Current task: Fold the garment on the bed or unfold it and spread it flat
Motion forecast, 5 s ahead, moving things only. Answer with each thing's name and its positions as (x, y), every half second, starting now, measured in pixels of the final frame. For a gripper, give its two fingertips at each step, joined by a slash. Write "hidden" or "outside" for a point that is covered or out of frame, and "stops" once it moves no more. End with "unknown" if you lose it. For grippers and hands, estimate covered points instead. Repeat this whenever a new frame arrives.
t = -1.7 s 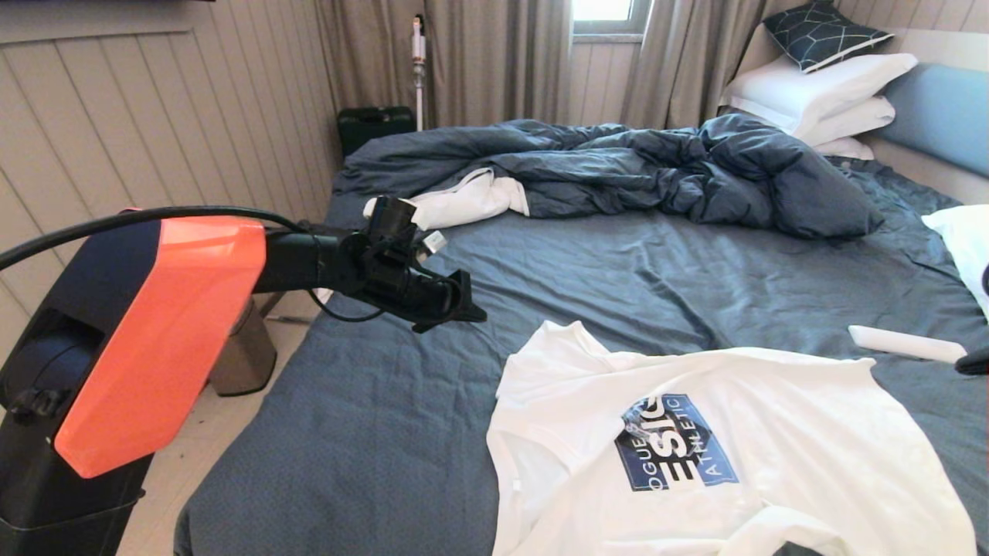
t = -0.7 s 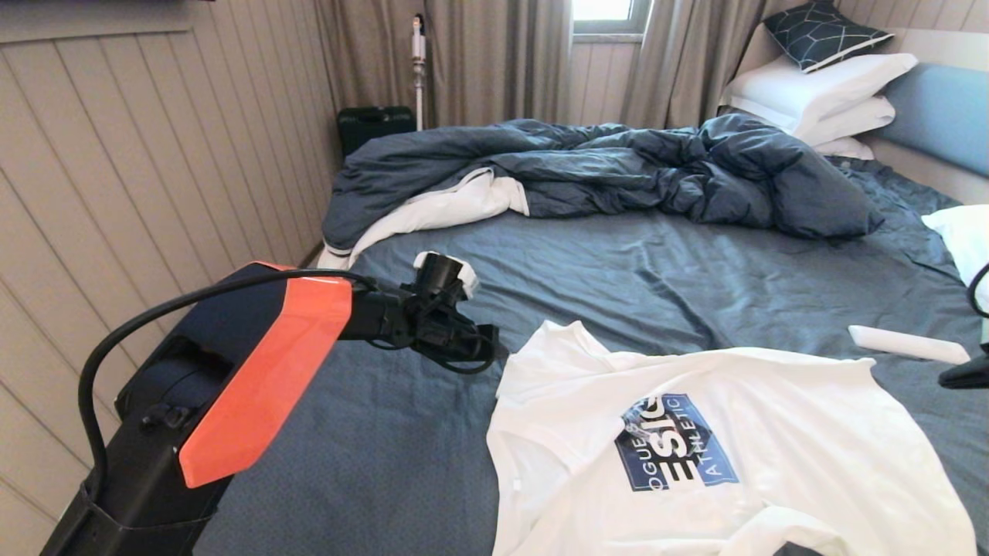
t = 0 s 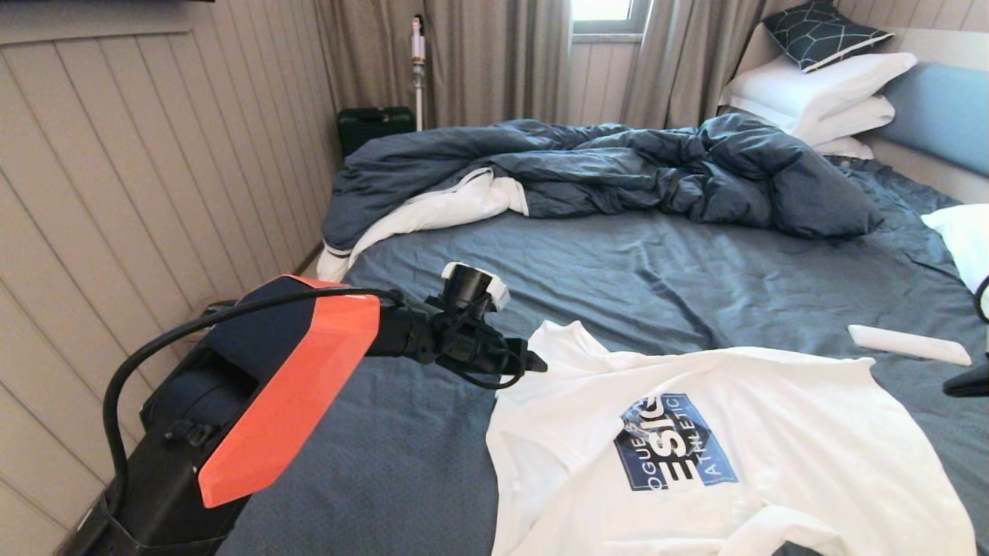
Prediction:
white printed T-shirt: (711, 471) (711, 471) (711, 471) (711, 471) (711, 471) (707, 469) (698, 466) (692, 465) stops
robot's left gripper: (498, 363)/(544, 366) (501, 367)/(552, 372) (512, 372)/(541, 376) (525, 373)/(526, 373) (524, 371)/(526, 371) (511, 345)/(511, 345) (487, 324)/(488, 324) (482, 321)/(483, 321) (480, 322)/(481, 322) (475, 320)/(476, 320) (472, 319)/(473, 319)
robot's right gripper: (934, 390)/(936, 392) (933, 393)/(936, 395) (940, 400)/(942, 402) (954, 420)/(956, 421) (966, 479)/(968, 481) (970, 444)/(972, 445) (966, 433)/(968, 434) (920, 392)/(922, 393) (851, 370)/(884, 389) (836, 366)/(884, 393) (809, 370)/(864, 397)

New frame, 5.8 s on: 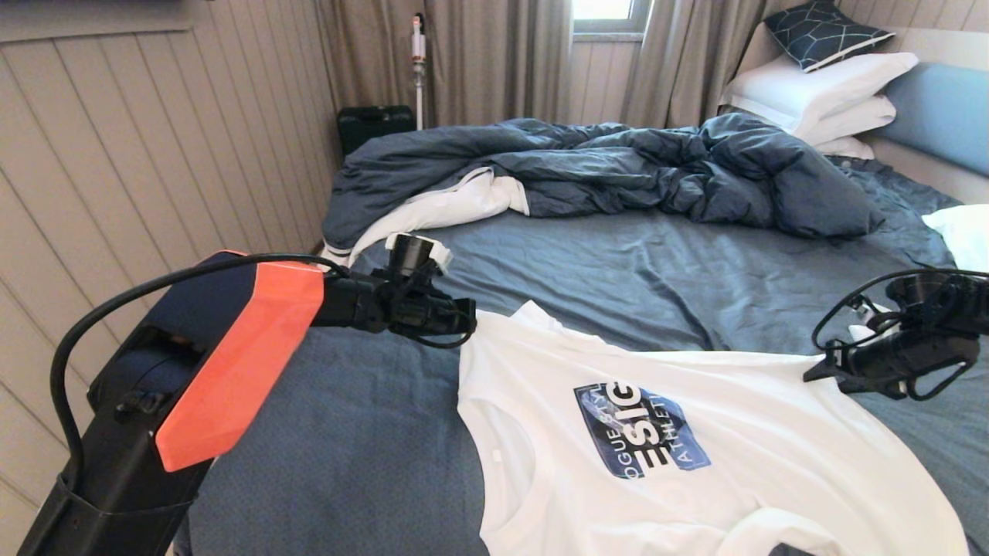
white printed T-shirt: (682, 462) (675, 453) (663, 437) (652, 424) (642, 419) (632, 420) (621, 422) (612, 423) stops
robot's left gripper: (472, 323)/(473, 323) (463, 311)/(464, 310) (444, 291)/(445, 291) (432, 284)/(433, 284) (419, 285)/(420, 285) (410, 293)/(411, 293) (403, 296)/(420, 295) (389, 290)/(426, 288) (367, 324)/(397, 321) (384, 382)/(385, 382) (402, 419)/(403, 419)
robot's right gripper: (797, 379)/(824, 390) (813, 365)/(815, 365) (815, 338)/(817, 339) (807, 319)/(809, 319) (797, 314)/(798, 315) (785, 316)/(799, 320) (769, 314)/(811, 327) (776, 312)/(830, 330) (784, 332)/(821, 346) (799, 376)/(801, 376) (799, 380)/(801, 381)

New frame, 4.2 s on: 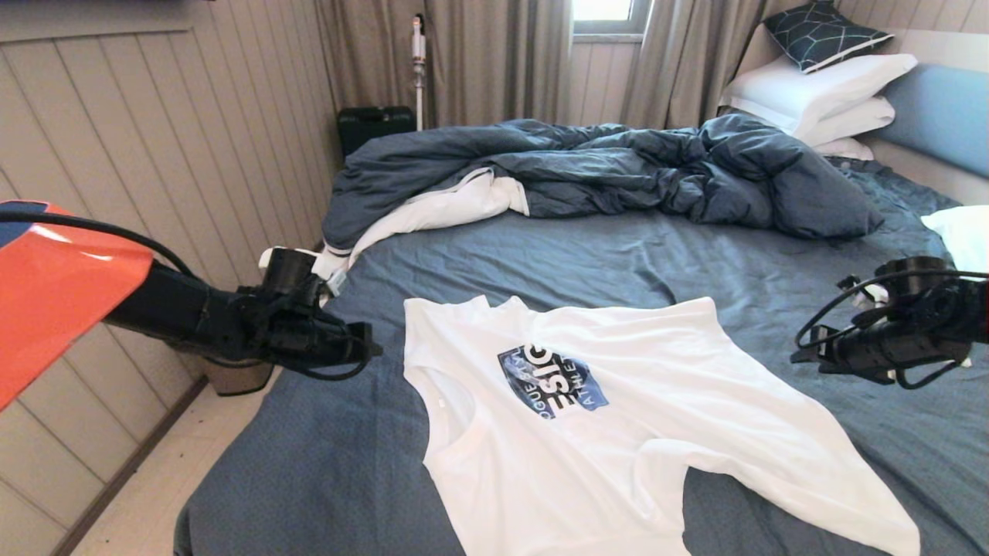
robot's left gripper: (365, 356)/(380, 354) (400, 394)/(402, 394) (400, 432)/(401, 432) (409, 437)/(430, 438) (393, 463)/(441, 467) (404, 473)/(463, 479) (407, 477)/(470, 484) (418, 462)/(482, 469) (423, 469)/(488, 477) stops
robot's right gripper: (789, 361)/(813, 369) (797, 373)/(799, 374) (800, 383)/(802, 384) (795, 385)/(817, 394) (781, 385)/(827, 405) (774, 396)/(829, 420) (779, 413)/(837, 438) (811, 419)/(873, 446) (817, 419)/(878, 448) (822, 439)/(884, 466) (818, 457)/(881, 485)

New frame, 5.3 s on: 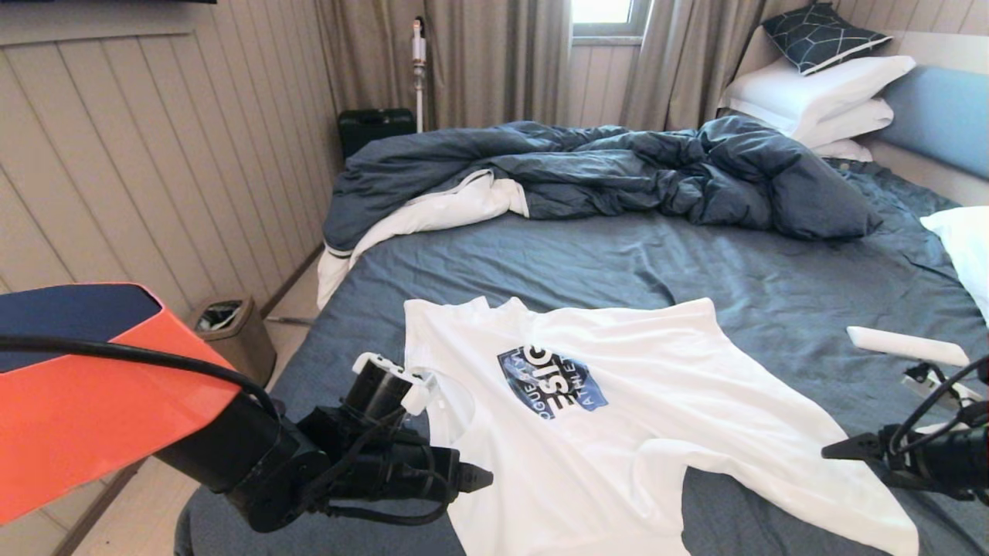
robot's left gripper: (425, 468)/(490, 477) (425, 468)/(491, 476) (426, 467)/(491, 475) (438, 469)/(476, 473) (455, 471)/(456, 471) (408, 446)/(409, 446) (372, 452)/(373, 452) (369, 460)/(370, 460) (357, 463)/(391, 469) (340, 476)/(394, 483) (342, 442)/(403, 440)
robot's right gripper: (819, 456)/(882, 483) (816, 460)/(879, 486) (819, 471)/(871, 493) (844, 482)/(848, 484) (848, 482)/(850, 483) (878, 472)/(880, 473) (885, 476)/(887, 477) (883, 478)/(885, 479) (866, 476)/(902, 490) (874, 483)/(932, 508) (890, 467)/(955, 493)

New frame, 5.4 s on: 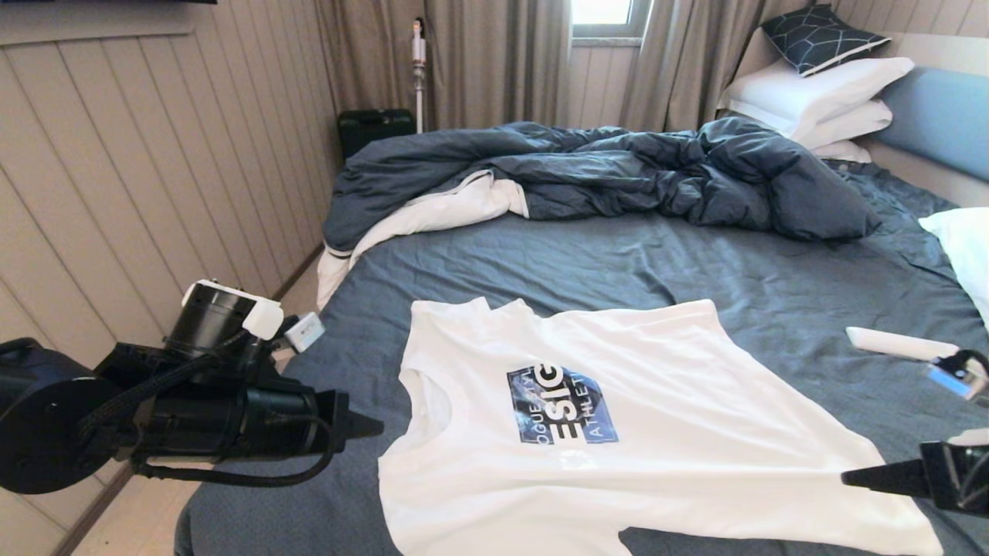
white printed T-shirt: (612, 437) (612, 437) (612, 437) (612, 437) (612, 437) (612, 437) (612, 437) (614, 441) (619, 449) (623, 456) (624, 457)
robot's left gripper: (348, 432)/(379, 428) (348, 412)/(349, 412) (319, 394)/(320, 393) (304, 395)/(305, 394) stops
robot's right gripper: (843, 480)/(870, 486) (746, 492)/(748, 492) (683, 507)/(702, 499) (615, 525)/(658, 500) (613, 554)/(665, 516) outside/(654, 543) outside/(636, 552) outside outside outside outside

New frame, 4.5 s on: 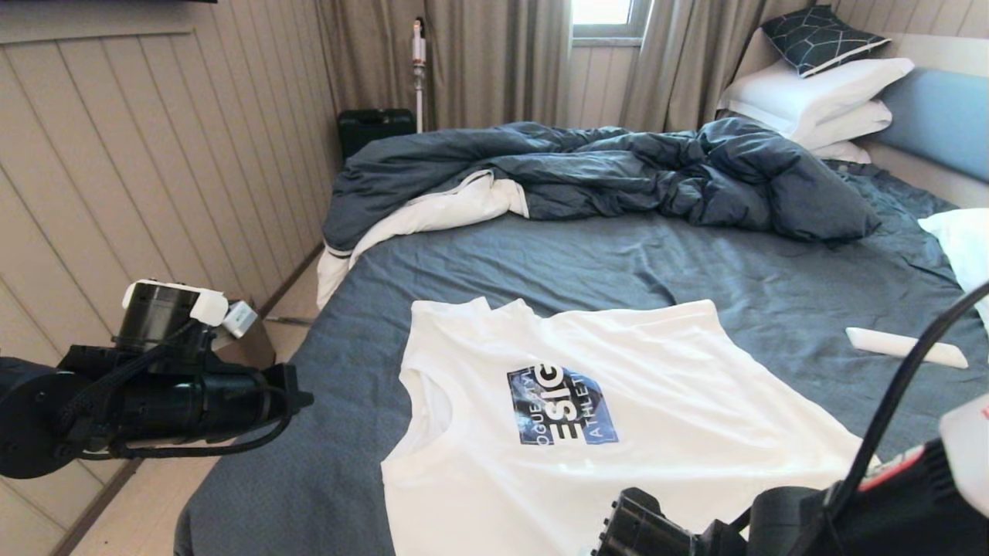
robot's left gripper: (307, 402)/(308, 401) (307, 401)/(308, 401) (306, 400)/(307, 399) (307, 336)/(308, 335) (325, 283)/(326, 282) (329, 265)/(330, 264) (349, 268)/(350, 267) (375, 280)/(376, 280) (378, 284)/(391, 280) (388, 295)/(424, 287) (387, 311)/(431, 303)
robot's right gripper: outside outside outside (673, 448)/(737, 428) (683, 332)/(752, 334) (700, 304)/(740, 309) (750, 296)/(752, 296) (772, 300)/(775, 300) (757, 303)/(782, 309) (737, 308)/(783, 319) (719, 315)/(772, 326)

